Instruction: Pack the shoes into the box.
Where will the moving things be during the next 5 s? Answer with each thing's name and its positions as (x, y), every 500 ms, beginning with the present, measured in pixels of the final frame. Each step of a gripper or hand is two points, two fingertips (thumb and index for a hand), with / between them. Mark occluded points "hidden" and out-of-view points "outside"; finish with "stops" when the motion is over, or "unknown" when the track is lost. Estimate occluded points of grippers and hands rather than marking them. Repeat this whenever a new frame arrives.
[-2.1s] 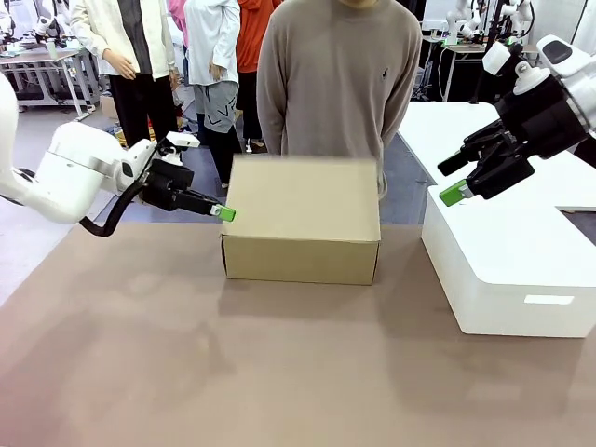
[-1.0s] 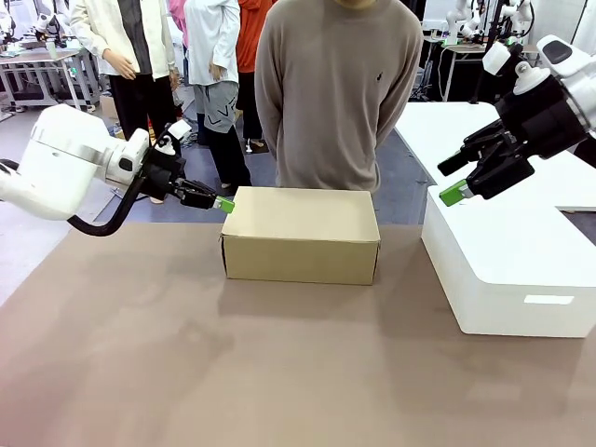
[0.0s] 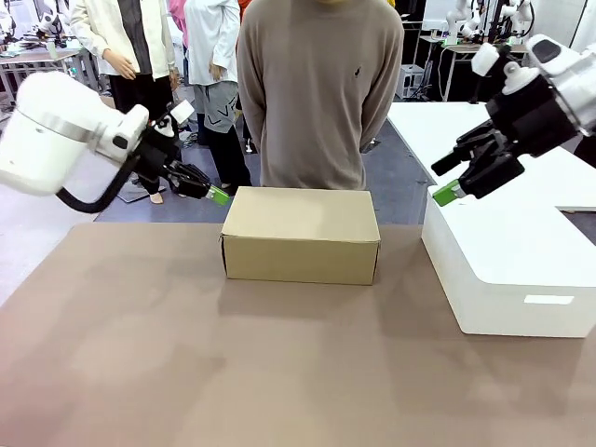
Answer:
robot's left gripper: (227, 201)/(227, 200) (204, 197)/(205, 188) (182, 177)/(177, 162) (179, 177)/(165, 161) (180, 175)/(167, 159) (179, 171)/(160, 156) (165, 186)/(144, 166) stops
robot's right gripper: (432, 175)/(433, 200) (379, 162)/(379, 180) (349, 162)/(345, 169) (340, 167)/(340, 167) (340, 167)/(340, 167) (326, 175)/(326, 176) (318, 172)/(318, 172) (312, 180)/(312, 180) (309, 201)/(309, 201) (309, 208)/(309, 208) (312, 192)/(312, 192)

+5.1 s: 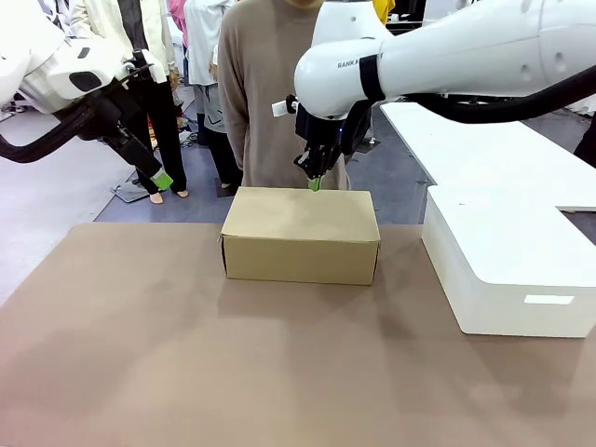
brown cardboard shoe box: (301, 236) (301, 236) (301, 236) (301, 236) (300, 233) (340, 183) (389, 149) (436, 157) (482, 164) (492, 166) (492, 166)
hand on the left: outside outside outside (200, 197)/(211, 210) (233, 194)/(222, 215) (284, 155)/(285, 186) (317, 127)/(330, 163) outside outside outside outside
hand on the right: outside outside outside (400, 200)/(392, 217) (370, 196)/(382, 224) (379, 146)/(399, 165) (392, 109)/(413, 119) outside outside outside outside
robot's right gripper: (314, 190)/(313, 190) (333, 198)/(333, 198) (372, 210)/(370, 212) (409, 214)/(397, 229) (429, 221)/(410, 248) (431, 226)/(412, 253) stops

